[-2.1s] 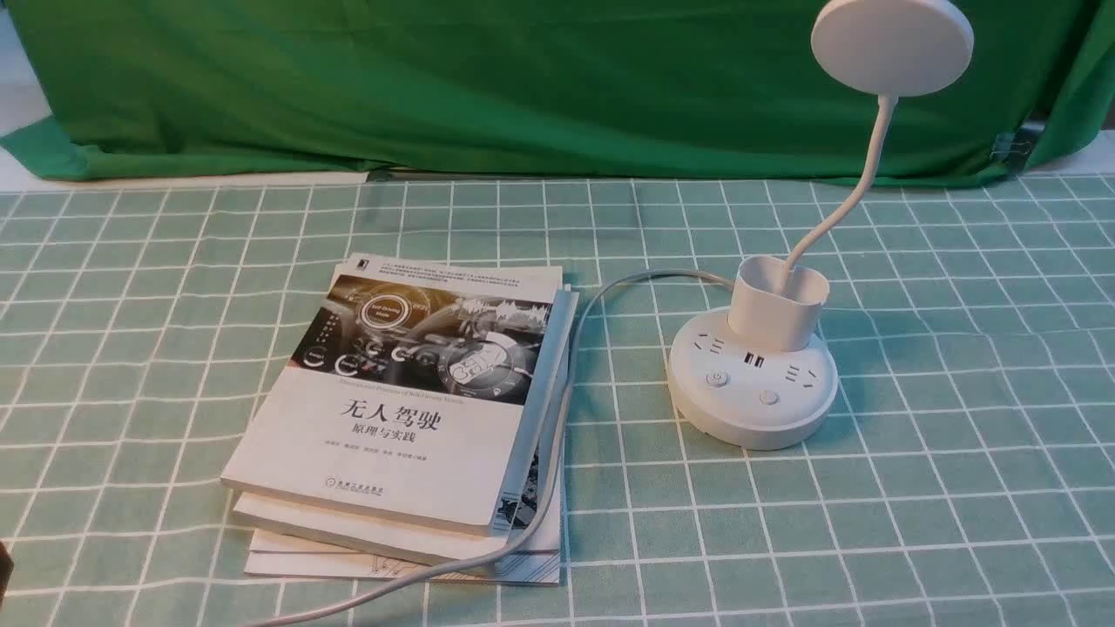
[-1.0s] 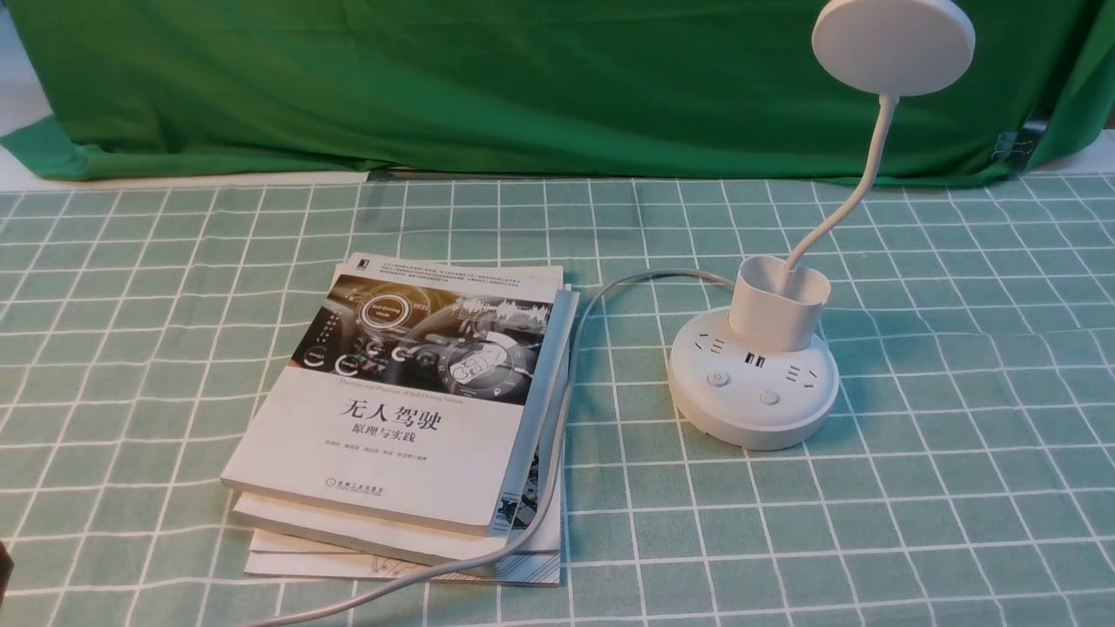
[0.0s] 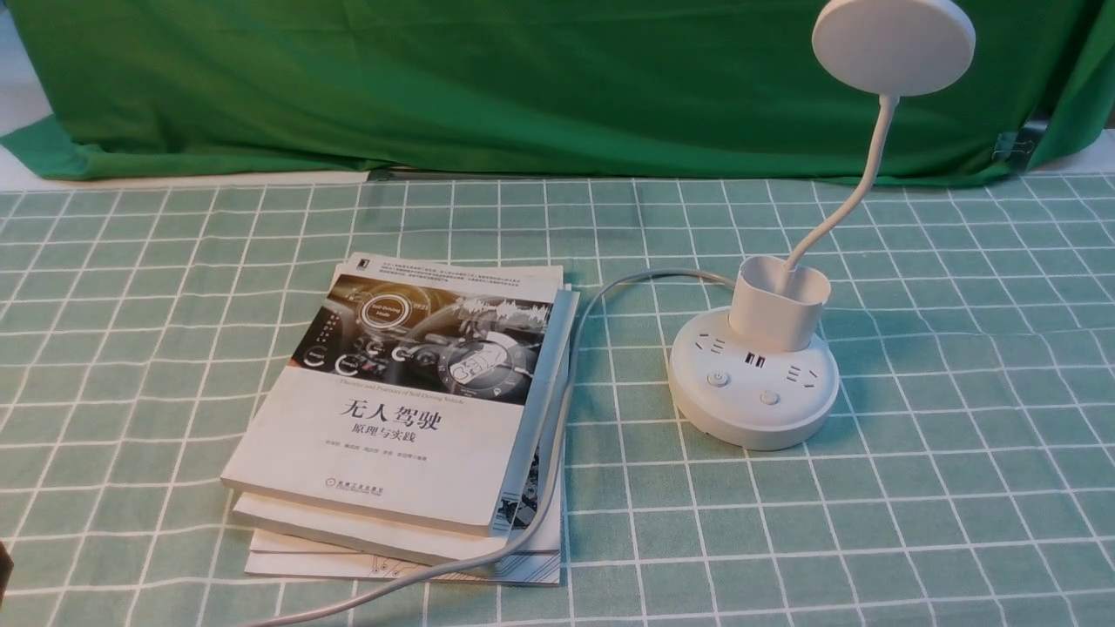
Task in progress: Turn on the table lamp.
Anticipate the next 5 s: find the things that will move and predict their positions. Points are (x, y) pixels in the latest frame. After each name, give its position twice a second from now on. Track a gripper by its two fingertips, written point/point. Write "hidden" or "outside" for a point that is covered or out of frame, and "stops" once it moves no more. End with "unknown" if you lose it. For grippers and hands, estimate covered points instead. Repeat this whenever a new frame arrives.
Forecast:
robot's right gripper: outside outside (1066, 300)/(1071, 297) (872, 311)/(875, 309) (814, 322)/(817, 320) (777, 375)/(780, 373) (785, 376)/(788, 374) (783, 388)/(785, 386) (779, 379)/(781, 378) (771, 362)/(774, 360) (772, 364)/(775, 362)

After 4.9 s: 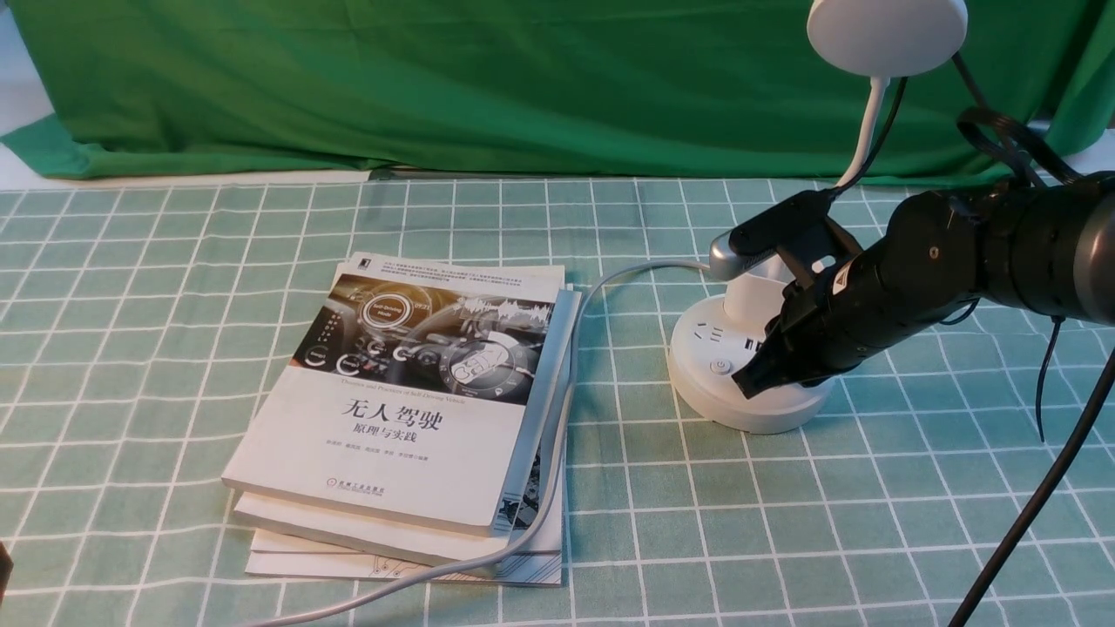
robot's right gripper: (772, 363)/(774, 361) (770, 368)/(772, 366) (785, 345)/(788, 343) (892, 349)/(897, 347) outside outside outside outside stops

